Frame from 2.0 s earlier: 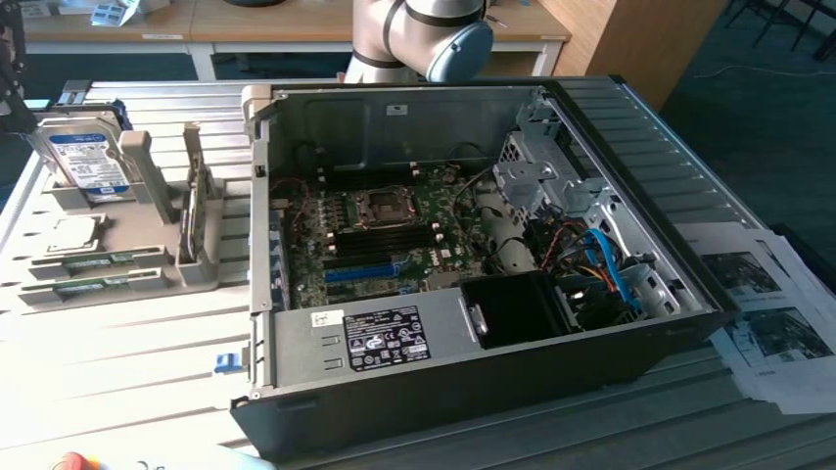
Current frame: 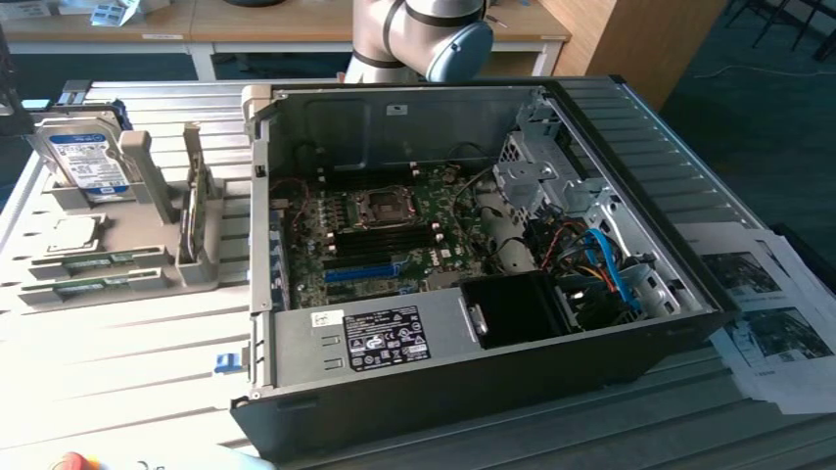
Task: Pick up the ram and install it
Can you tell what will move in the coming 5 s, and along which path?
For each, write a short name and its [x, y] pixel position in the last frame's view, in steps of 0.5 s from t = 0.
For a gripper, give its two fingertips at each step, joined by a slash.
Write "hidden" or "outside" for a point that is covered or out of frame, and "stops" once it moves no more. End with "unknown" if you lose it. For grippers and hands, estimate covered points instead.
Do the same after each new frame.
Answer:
black robot gripper: [17, 133]/[26, 127] [17, 133]/[26, 127] [17, 133]/[26, 127] [17, 133]/[26, 127] [17, 133]/[26, 127] [17, 133]/[26, 127] [18, 134]/[27, 127] [20, 137]/[29, 130] [24, 143]/[32, 135] [27, 148]/[35, 140] [30, 151]/[37, 144]

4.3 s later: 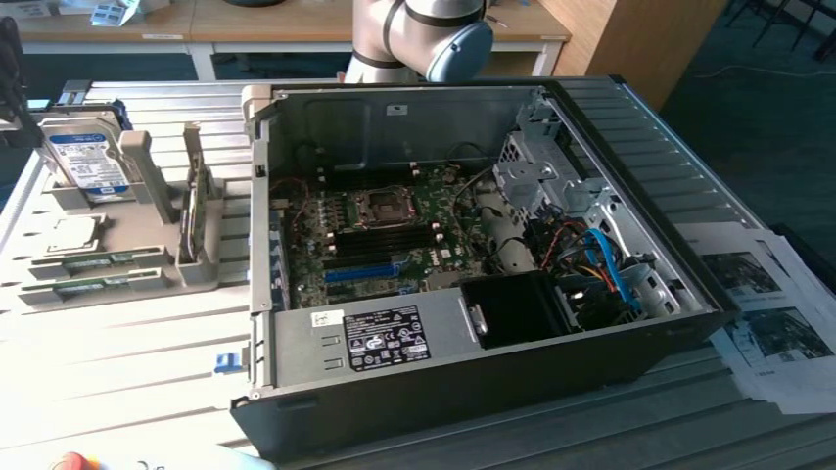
black robot gripper: [26, 146]/[34, 138] [29, 150]/[36, 142] [31, 154]/[39, 146] [34, 157]/[41, 150] [36, 161]/[44, 153] [37, 164]/[45, 155] [37, 167]/[46, 157] [37, 170]/[47, 159] [39, 174]/[49, 162] [42, 179]/[52, 166] [45, 184]/[56, 170]

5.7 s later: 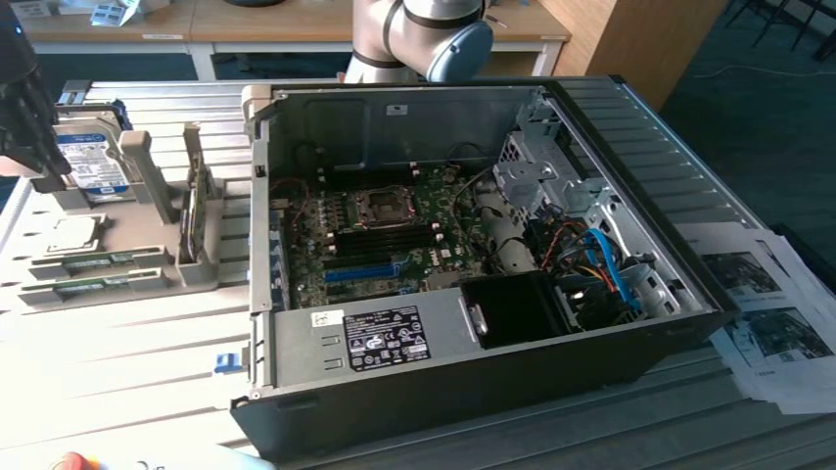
black robot gripper: [50, 191]/[60, 176] [53, 195]/[64, 181] [57, 200]/[68, 186] [61, 205]/[72, 191] [63, 208]/[74, 195] [65, 211]/[76, 199] [67, 214]/[79, 203] stops

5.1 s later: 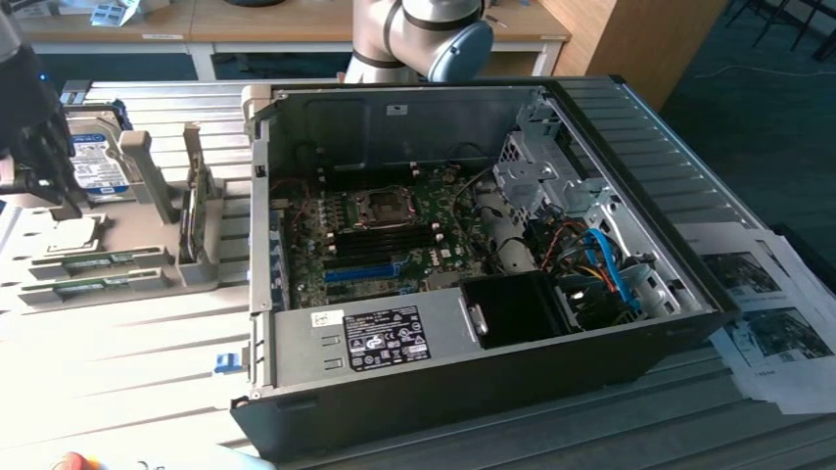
black robot gripper: [68, 219]/[80, 206] [68, 222]/[80, 208] [68, 224]/[80, 209] [68, 227]/[79, 211] [68, 230]/[78, 213] [68, 232]/[78, 214] [68, 234]/[78, 216] [68, 235]/[78, 216] [70, 237]/[80, 219] [72, 241]/[82, 222] [75, 244]/[84, 225]

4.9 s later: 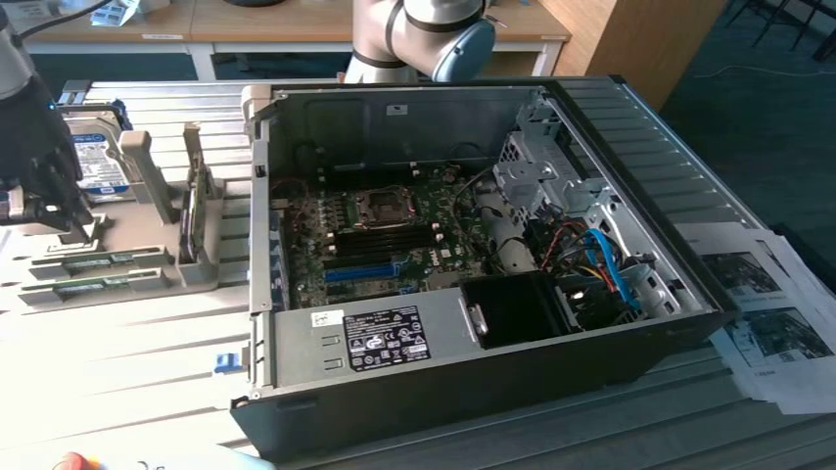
black robot gripper: [74, 243]/[84, 225] [78, 246]/[86, 229] [80, 249]/[88, 233] [82, 252]/[90, 236] [84, 254]/[92, 238] [85, 255]/[93, 239] stops

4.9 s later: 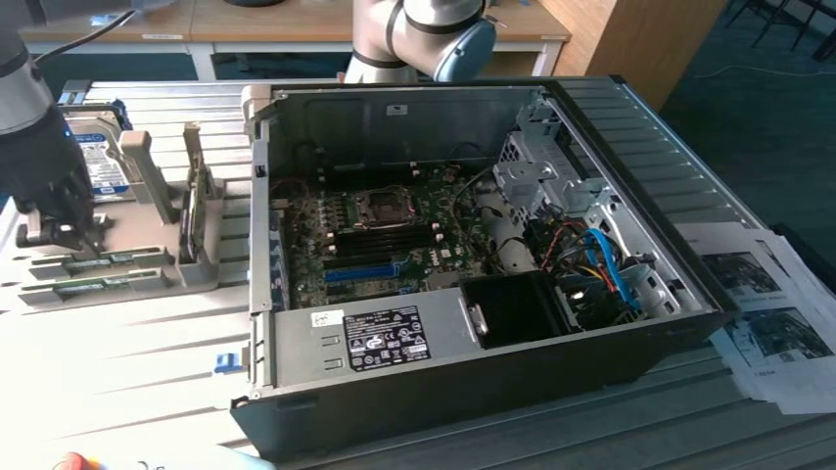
black robot gripper: [88, 260]/[95, 244] [90, 263]/[96, 247] [92, 266]/[98, 251] [94, 269]/[101, 253] [94, 270]/[101, 254] [94, 271]/[101, 255] [94, 272]/[101, 256] stops

